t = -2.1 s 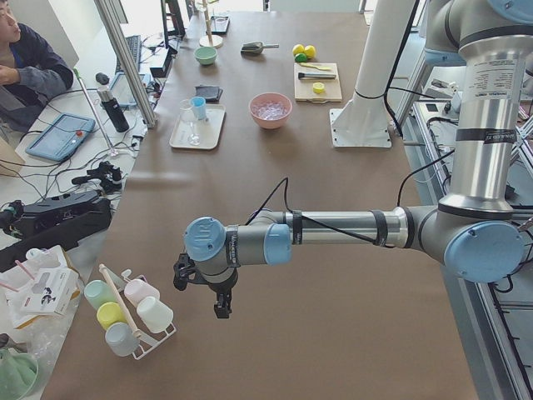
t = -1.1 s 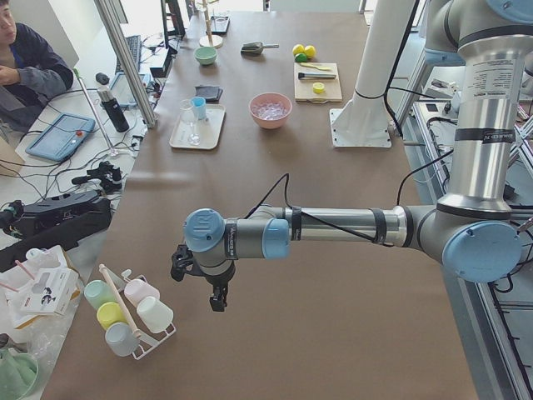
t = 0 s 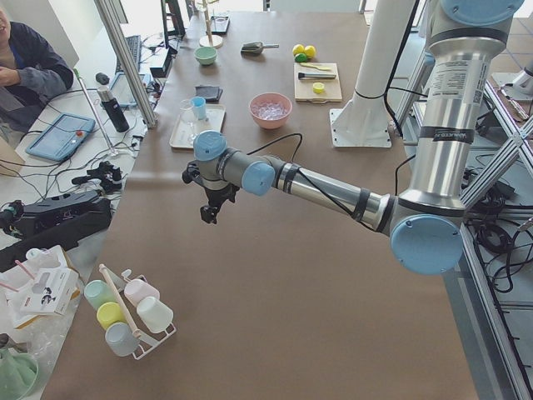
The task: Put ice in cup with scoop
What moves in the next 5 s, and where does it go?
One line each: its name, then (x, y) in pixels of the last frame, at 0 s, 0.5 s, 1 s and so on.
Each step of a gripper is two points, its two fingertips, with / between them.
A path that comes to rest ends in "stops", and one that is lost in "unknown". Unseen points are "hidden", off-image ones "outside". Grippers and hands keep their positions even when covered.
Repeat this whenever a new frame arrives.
metal scoop: (256, 48) (256, 48) (256, 48) (256, 48) (256, 48) (256, 48) (255, 49) (255, 49) (254, 48) (248, 41) (242, 34)
robot's left gripper: (214, 220)/(232, 201) (225, 186)/(244, 172) (230, 179)/(250, 166) (250, 158)/(270, 149) (255, 148)/(275, 143) (250, 149)/(270, 148) (249, 140)/(268, 142) (255, 135)/(274, 137) (260, 133)/(278, 135) (255, 130)/(274, 132) (260, 130)/(278, 132)
robot's right gripper: (267, 11)/(265, 5) (263, 17)/(262, 10) (256, 34)/(257, 28) (259, 40)/(260, 35) (264, 48)/(266, 41) (268, 52)/(269, 45) (268, 53)/(269, 49) (268, 52)/(269, 50) (268, 49)/(268, 46) (265, 37)/(264, 35) (258, 36)/(257, 34)

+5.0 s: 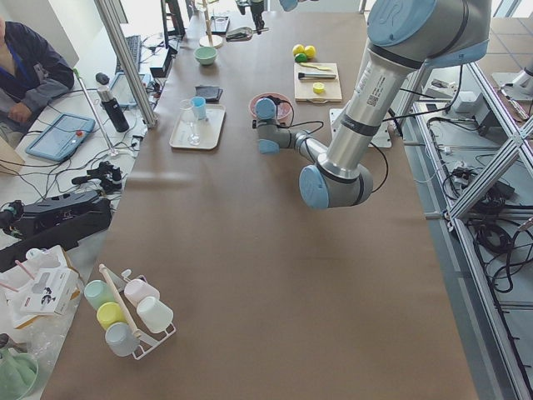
metal scoop: (242, 34) (244, 39) (245, 44) (251, 54) (258, 64) (265, 75) (269, 83) (269, 91) (268, 97) (265, 101) (263, 103)
robot's right gripper: (258, 36)/(257, 34) (254, 34)/(252, 32) (252, 35)/(248, 34) (253, 40)/(249, 40) (260, 44)/(255, 44) (265, 52)/(261, 52) (270, 62)/(266, 62) (271, 66)/(267, 67) (269, 70)/(265, 71) (266, 77)/(262, 77) (265, 83)/(261, 83)

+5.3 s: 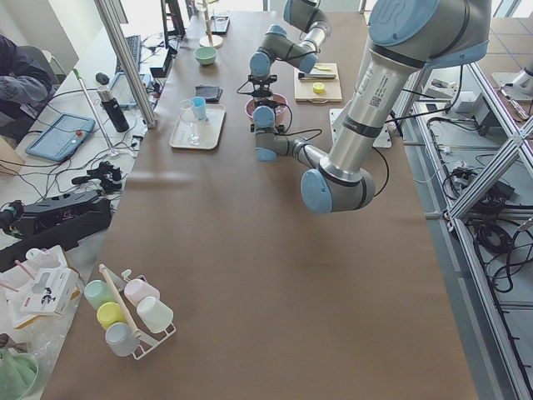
metal scoop: (261, 104) (260, 103) (260, 101) (259, 99) (260, 96) (261, 90) (263, 85) (253, 77) (237, 67) (224, 60) (217, 61)
robot's left gripper: (259, 132)/(277, 133) (259, 132)/(278, 133) (260, 133)/(278, 134) (257, 133)/(275, 133) (247, 138)/(266, 136) (246, 140)/(264, 136) (249, 137)/(267, 134) (255, 135)/(274, 132) (254, 135)/(273, 132) (246, 139)/(266, 134) (230, 167)/(249, 157)
robot's right gripper: (265, 86)/(261, 85) (266, 88)/(262, 88) (265, 91)/(261, 90) (263, 94)/(260, 93) (264, 92)/(260, 91) (266, 89)/(262, 87) (269, 83)/(265, 82) (260, 73)/(256, 72) (248, 64)/(245, 62) (238, 61)/(237, 59) (237, 57)/(235, 55)

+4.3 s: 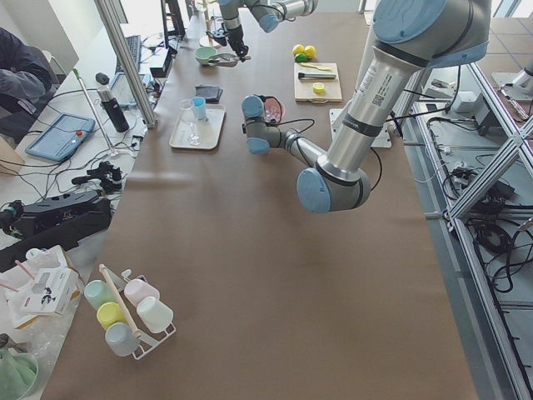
metal scoop: (226, 60) (219, 60) (212, 61) (210, 70) (209, 74) (209, 76) (208, 78) (208, 77) stops
robot's left gripper: (249, 135)/(268, 131) (235, 157)/(254, 149) (218, 191)/(236, 176) (217, 228)/(231, 208) (231, 273)/(239, 245) (237, 299)/(239, 269) (240, 309)/(240, 277) stops
robot's right gripper: (240, 61)/(237, 60) (238, 58)/(236, 56) (233, 56)/(231, 54) (230, 59)/(228, 58) (231, 66)/(228, 64) (228, 67)/(225, 65) (227, 67)/(224, 65) (226, 63)/(223, 61) (227, 59)/(224, 57) (227, 55)/(224, 54) (227, 52)/(224, 51)

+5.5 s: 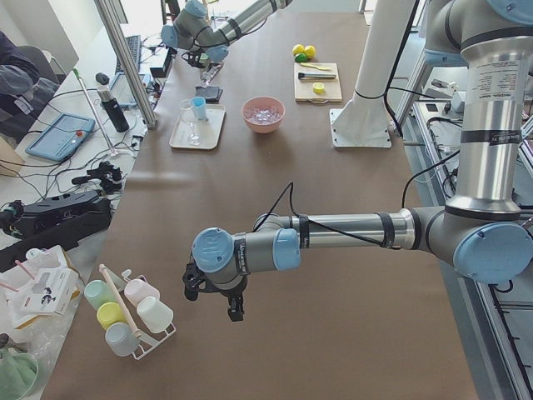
metal scoop: (211, 72) (210, 71) (208, 70) (207, 69) (206, 68) (205, 67) (203, 66) (202, 65) (207, 52) (215, 31) (224, 17)
robot's right gripper: (227, 50)/(224, 49) (225, 48)/(221, 47) (224, 48)/(221, 46) (223, 47)/(220, 45) (222, 47)/(219, 46) (221, 47)/(218, 45) (221, 45)/(217, 44) (218, 46)/(214, 45) (210, 35)/(207, 34) (220, 20)/(217, 19) (243, 17)/(242, 15)

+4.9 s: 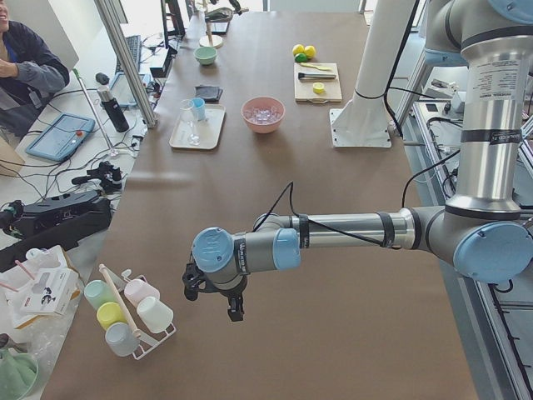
metal scoop: (222, 15) (232, 21) (242, 28) (249, 34) (251, 40) (254, 47) stops
robot's right gripper: (238, 16)/(236, 14) (252, 22)/(252, 20) (264, 31)/(264, 29) (266, 42)/(266, 40) (268, 47)/(268, 45) (270, 51)/(271, 50) (269, 54)/(270, 53) (267, 55)/(267, 50) (257, 41)/(257, 34) (252, 8)/(253, 1) outside

